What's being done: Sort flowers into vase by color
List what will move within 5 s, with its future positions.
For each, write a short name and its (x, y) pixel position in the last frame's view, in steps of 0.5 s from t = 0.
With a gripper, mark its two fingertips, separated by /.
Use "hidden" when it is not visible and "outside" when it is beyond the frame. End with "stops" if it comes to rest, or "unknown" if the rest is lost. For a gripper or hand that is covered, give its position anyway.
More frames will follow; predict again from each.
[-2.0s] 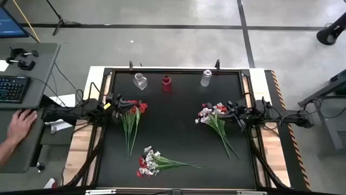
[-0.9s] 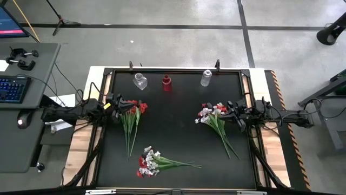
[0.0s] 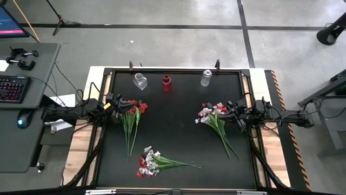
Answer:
right gripper: (218, 116)/(218, 118) (218, 116)/(218, 118) (220, 111)/(220, 113) (226, 105)/(227, 110) (215, 117)/(217, 125) (211, 116)/(212, 123) (210, 115)/(211, 121) (211, 114)/(211, 119) (210, 114)/(210, 118) stops

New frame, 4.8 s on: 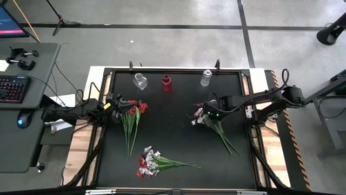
black tulip: (217, 127) (217, 127) (216, 125) (220, 119) (221, 82) (221, 44) (218, 47) (214, 54) (210, 63) stops
right gripper: (208, 112)/(207, 118) (210, 114)/(208, 116) (209, 112)/(208, 114) (215, 112)/(215, 114) (214, 84)/(215, 86) (214, 55)/(215, 57) (212, 59)/(213, 61) (210, 64)/(211, 66) (213, 70)/(214, 79) (215, 82)/(219, 99) (205, 113)/(212, 129)

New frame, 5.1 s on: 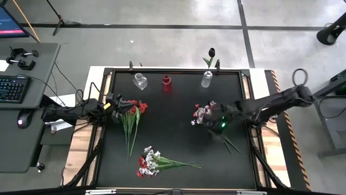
black tulip: (170, 161) (170, 161) (170, 161) (170, 161) (171, 160) (172, 154) (172, 153) (172, 153) (171, 152) (172, 151) (176, 145)
red and white flower bunch: (160, 163) (160, 163) (160, 163) (159, 165) (161, 165) (161, 160) (161, 158) (163, 162) (169, 173) stops
right gripper: (202, 120)/(210, 135) (174, 141)/(181, 157) (158, 151)/(162, 159) (156, 159)/(159, 165) (157, 163)/(159, 167) (159, 154)/(160, 158) (157, 144)/(160, 152) (159, 155)/(161, 159) (164, 161)/(166, 167) (161, 145)/(162, 153) (165, 140)/(165, 146)

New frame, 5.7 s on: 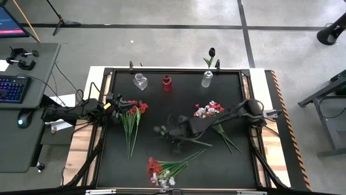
black tulip: (181, 137) (198, 105) (222, 67) (228, 51) (226, 47) (223, 48) (217, 57) (214, 62) stops
right gripper: (170, 134)/(170, 136) (197, 105)/(197, 107) (218, 70)/(219, 72) (225, 52)/(225, 54) (224, 47)/(224, 49) (221, 48)/(220, 50) (216, 52)/(215, 55) (219, 56)/(215, 60) (223, 63)/(216, 67) (215, 85)/(211, 91) (194, 116)/(194, 123)

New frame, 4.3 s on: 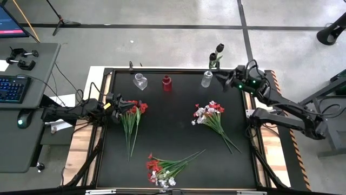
left gripper: (135, 103)/(135, 105) (135, 103)/(135, 105) (135, 103)/(135, 105) (135, 104)/(135, 105) (135, 104)/(135, 106) (135, 104)/(135, 106) (136, 105)/(136, 106) (136, 105)/(136, 106) (132, 100)/(132, 102) (135, 102)/(135, 104) (138, 117)/(137, 121)
right gripper: (222, 71)/(215, 76) (205, 107)/(204, 113) (175, 122)/(176, 131) (143, 114)/(142, 126) (138, 115)/(138, 126) (134, 117)/(135, 126) (132, 115)/(133, 124) (139, 113)/(140, 123) (168, 115)/(170, 124) (200, 115)/(201, 124) (215, 113)/(215, 122)

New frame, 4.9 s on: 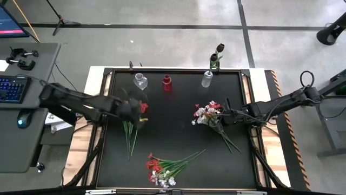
black tulip: (136, 125) (136, 125) (136, 125) (138, 125) (140, 126) (144, 126) (147, 120) (151, 110) (157, 93) (175, 59) (192, 46)
red and white flower bunch: (129, 120) (129, 120) (129, 120) (129, 120) (131, 119) (136, 118) (143, 116) (150, 114) (156, 112) stops
left gripper: (139, 115)/(138, 119) (136, 123)/(132, 127) (141, 119)/(135, 121) (140, 119)/(137, 120) (142, 118)/(140, 119) (147, 117)/(145, 118) (151, 113)/(149, 114) (153, 107)/(152, 109) (159, 96)/(159, 98) (179, 64)/(179, 66) (195, 51)/(195, 53)
right gripper: (215, 113)/(215, 122) (215, 113)/(215, 122) (215, 111)/(214, 121) (215, 111)/(214, 121) (215, 111)/(214, 121) (215, 111)/(214, 121) (214, 111)/(213, 121) (212, 111)/(212, 121) (208, 111)/(210, 119) (199, 109)/(202, 114) (200, 101)/(203, 108)

